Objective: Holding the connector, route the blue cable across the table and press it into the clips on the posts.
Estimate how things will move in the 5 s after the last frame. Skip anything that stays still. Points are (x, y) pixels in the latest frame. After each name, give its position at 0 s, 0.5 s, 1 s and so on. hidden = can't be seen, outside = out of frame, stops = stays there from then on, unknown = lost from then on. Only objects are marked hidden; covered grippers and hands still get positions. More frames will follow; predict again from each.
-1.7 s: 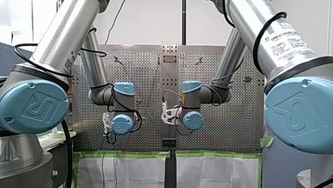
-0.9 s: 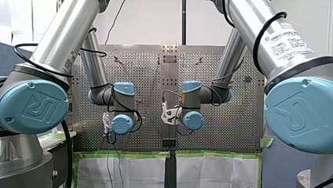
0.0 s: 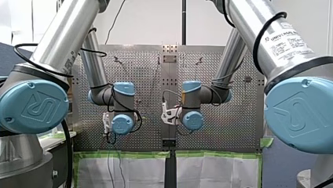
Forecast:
robot's right gripper: (178, 112) (178, 112) (178, 112) (178, 112) (178, 112) (178, 112) (178, 112) (176, 122) (177, 131) (177, 131) (176, 127)

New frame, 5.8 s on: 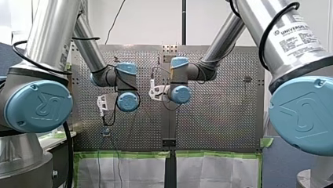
blue cable with connector: (101, 145) (93, 140) (87, 136) (85, 133) (86, 132) (86, 131) (87, 130) (88, 132) (87, 135) (88, 139) (93, 138)
robot's left gripper: (125, 97) (116, 82) (109, 74) (104, 63) (104, 60) (106, 60) (107, 58) (108, 59) (108, 61) (108, 66) (106, 71)
robot's right gripper: (163, 93) (157, 72) (153, 71) (148, 72) (146, 69) (144, 68) (143, 64) (143, 57) (144, 56) (147, 55) (144, 62)

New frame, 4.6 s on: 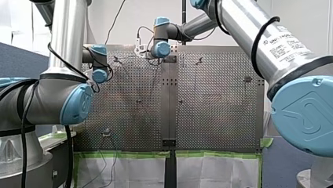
blue cable with connector: (88, 139) (94, 137) (95, 134) (96, 131) (94, 129) stops
robot's left gripper: (108, 67) (105, 72) (105, 75) (106, 69) (112, 64) (121, 60) (123, 60) (126, 62) (126, 64) (126, 70) (124, 78)
robot's right gripper: (146, 55) (144, 64) (145, 67) (146, 69) (147, 69) (149, 70) (149, 72) (149, 72) (150, 72) (150, 76) (152, 88)

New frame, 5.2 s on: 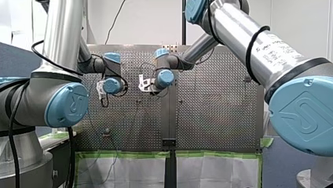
blue cable with connector: (94, 127) (96, 126) (96, 124) (95, 123) (95, 122) (96, 122) (96, 122) (97, 122) (98, 121) stops
robot's left gripper: (124, 84) (123, 95) (126, 103) (128, 101) (128, 103) (128, 98) (126, 96) (124, 98) (128, 100) (134, 96) (143, 97)
robot's right gripper: (152, 92) (152, 99) (155, 101) (158, 100) (161, 100) (164, 99) stops

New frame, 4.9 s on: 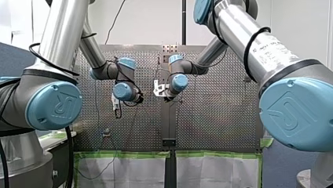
blue cable with connector: (99, 119) (99, 119) (99, 119) (100, 119) (100, 118) (100, 114) (100, 111) (100, 105) (101, 102) stops
robot's left gripper: (141, 96) (145, 101) (150, 99) (151, 101) (151, 100) (149, 92) (146, 82) (145, 70) (147, 58) (150, 63) (150, 65)
robot's right gripper: (166, 98) (166, 95) (166, 95) (166, 95) (166, 95) (166, 90) (166, 73) (166, 56) (168, 50) (170, 54) (173, 56)

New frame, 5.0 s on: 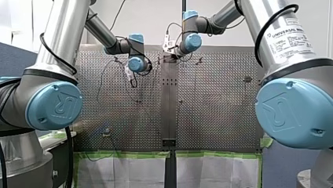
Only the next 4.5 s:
blue cable with connector: (103, 102) (106, 103) (112, 102) stops
robot's left gripper: (150, 65) (148, 63) (149, 65) (149, 66) (150, 66) (152, 56) (163, 54) (173, 55) (167, 57) (170, 60)
robot's right gripper: (173, 56) (177, 56) (177, 56) (179, 56) (183, 57) (185, 56) (186, 56) stops

